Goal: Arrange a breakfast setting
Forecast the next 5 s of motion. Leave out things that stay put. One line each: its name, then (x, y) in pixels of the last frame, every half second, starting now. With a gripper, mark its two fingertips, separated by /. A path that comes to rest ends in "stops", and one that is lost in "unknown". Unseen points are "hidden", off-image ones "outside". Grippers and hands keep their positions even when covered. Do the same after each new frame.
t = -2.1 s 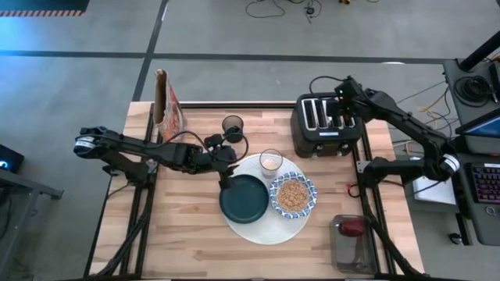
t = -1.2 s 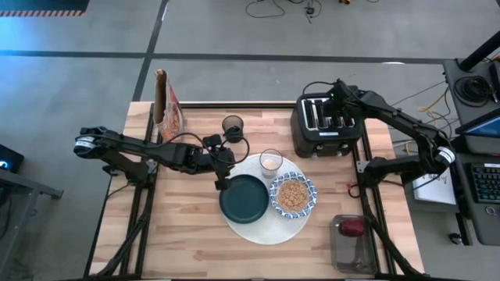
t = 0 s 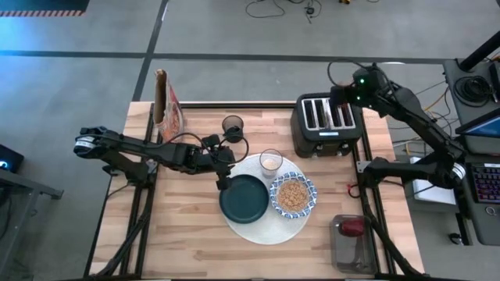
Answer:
bagel half: (341, 94) (303, 115) (277, 153) (263, 181) (252, 196) (246, 196) (247, 194) (248, 195) stops
robot's left gripper: (231, 156)/(234, 164) (229, 149)/(233, 156) (228, 147)/(233, 154) (223, 146)/(228, 153) (218, 143)/(222, 150) (217, 143)/(221, 151) (217, 143)/(221, 151) (218, 146)/(222, 153) (221, 145)/(223, 153) (226, 135)/(227, 143) (227, 134)/(228, 142)
robot's right gripper: (343, 91)/(345, 91) (306, 109)/(307, 108) (280, 152)/(280, 151) (269, 185)/(269, 183) (256, 198)/(256, 196) (248, 198)/(248, 196) (247, 200)/(247, 196) (247, 206)/(247, 197) (264, 195)/(264, 185) (278, 189)/(278, 179) (288, 187)/(288, 178)

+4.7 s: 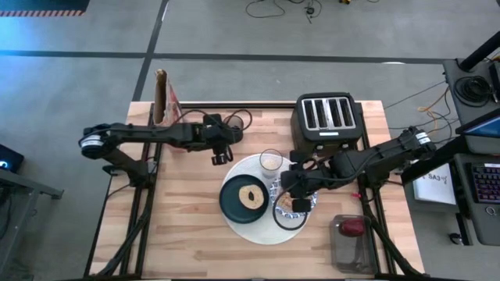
red apple: (352, 227) (352, 227) (352, 227) (352, 227) (352, 227) (351, 226) (344, 222) (332, 217) (321, 212) (306, 200) (290, 186)
clear plastic container: (353, 244) (353, 244) (353, 244) (353, 244) (352, 242) (348, 237) (345, 236) (344, 238) stops
robot's left gripper: (226, 134)/(227, 142) (228, 133)/(229, 141) (229, 133)/(230, 140) (225, 128)/(227, 136) (224, 127)/(227, 135) (225, 127)/(228, 134) (225, 126)/(228, 134) (225, 126)/(228, 134) (232, 138)/(234, 146) (250, 166)/(247, 176) (260, 182)/(258, 192)
robot's right gripper: (283, 188)/(283, 179) (296, 187)/(298, 178) (333, 216)/(340, 210) (350, 233)/(360, 222) (352, 233)/(359, 221) (352, 233)/(357, 221) (350, 229)/(355, 218) (350, 236)/(352, 228) (336, 233)/(338, 225) (306, 194)/(308, 183) (289, 191)/(291, 180)

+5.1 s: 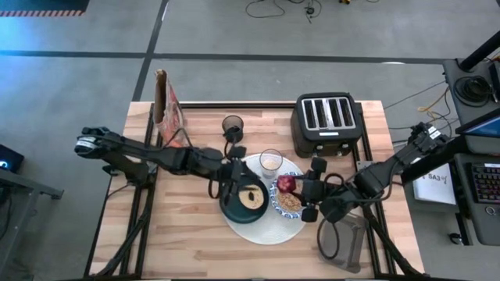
red apple: (287, 183) (286, 183) (286, 183) (279, 171) (273, 169) (272, 172) (271, 175) (270, 176) (268, 169) (261, 160) (247, 160)
robot's left gripper: (260, 181)/(258, 191) (262, 171)/(260, 181) (262, 164)/(261, 169) (262, 160)/(262, 174) (266, 152)/(268, 171) (271, 163)/(269, 183) (275, 168)/(273, 185) (275, 170)/(273, 184) (274, 162)/(272, 176) (268, 155)/(268, 168) (253, 155)/(253, 167)
robot's right gripper: (289, 191)/(291, 180) (288, 189)/(290, 178) (288, 189)/(290, 178) (284, 174)/(287, 164) (276, 171)/(278, 160) (275, 180)/(274, 169) (274, 182)/(273, 171) (274, 182)/(273, 171) (274, 180)/(276, 166) (286, 182)/(289, 167) (300, 175)/(303, 161)

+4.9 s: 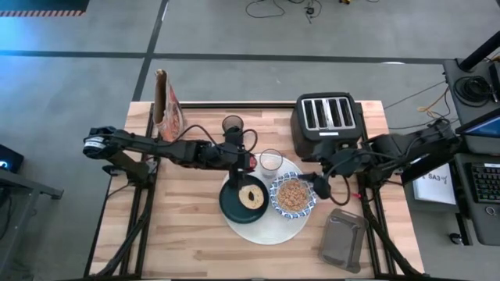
robot's left gripper: (254, 156)/(254, 168) (251, 148)/(253, 158) (247, 147)/(251, 157) (244, 150)/(249, 159) (248, 153)/(252, 162) (250, 157)/(254, 166) (250, 157)/(255, 168) (246, 140)/(252, 153) (224, 119)/(233, 129) (223, 126)/(225, 137) (225, 126)/(226, 136)

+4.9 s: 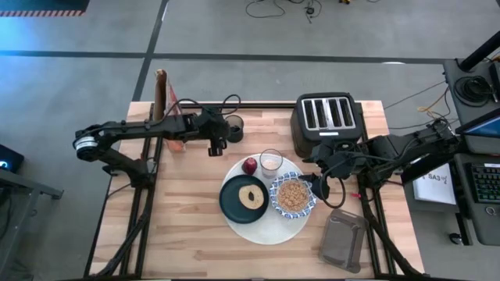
metal spoon: hidden hidden (233, 128) (233, 123) (232, 116) (228, 109) (224, 102) (242, 114) (257, 124) (257, 113) (254, 106)
robot's left gripper: (225, 126)/(226, 136) (226, 129)/(226, 139) (226, 129)/(227, 132) (230, 126)/(230, 126) (229, 112)/(229, 112) (219, 103)/(219, 103) (210, 112)/(210, 112) (220, 122)/(220, 122) (239, 134)/(239, 134) (237, 126)/(237, 126) (237, 119)/(237, 119)
robot's right gripper: (299, 177)/(302, 163) (299, 177)/(302, 163) (299, 177)/(302, 163) (299, 177)/(302, 163) (299, 177)/(302, 162) (295, 173)/(299, 159) (284, 176)/(288, 163) (264, 168)/(267, 155) (256, 143)/(262, 130) (250, 115)/(255, 103) (250, 119)/(252, 105)

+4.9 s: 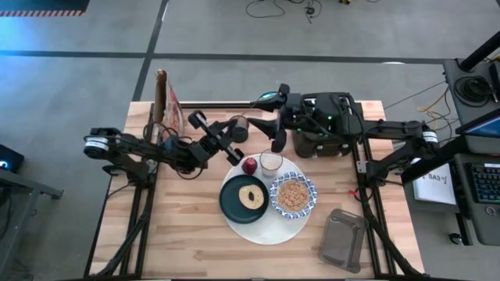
metal spoon: (254, 106) (257, 107) (259, 109) (259, 119) (260, 124) (261, 123) (261, 123) (262, 123) (260, 125) (272, 115) (282, 108)
robot's left gripper: (235, 119)/(235, 119) (246, 117)/(246, 117) (241, 120)/(241, 120) (239, 129)/(239, 129) (240, 132)/(240, 132) (247, 131)/(247, 131) (246, 128)/(246, 128) (245, 128)/(245, 128) (248, 128)/(249, 130) (250, 120)/(255, 134) (245, 108)/(256, 121)
robot's right gripper: (250, 116)/(252, 103) (250, 124)/(251, 109) (251, 137)/(250, 121) (256, 133)/(254, 117) (260, 139)/(257, 123) (261, 137)/(258, 122) (259, 125)/(258, 121) (257, 123)/(257, 122) (255, 124)/(255, 124) (262, 112)/(262, 112) (282, 113)/(282, 113)

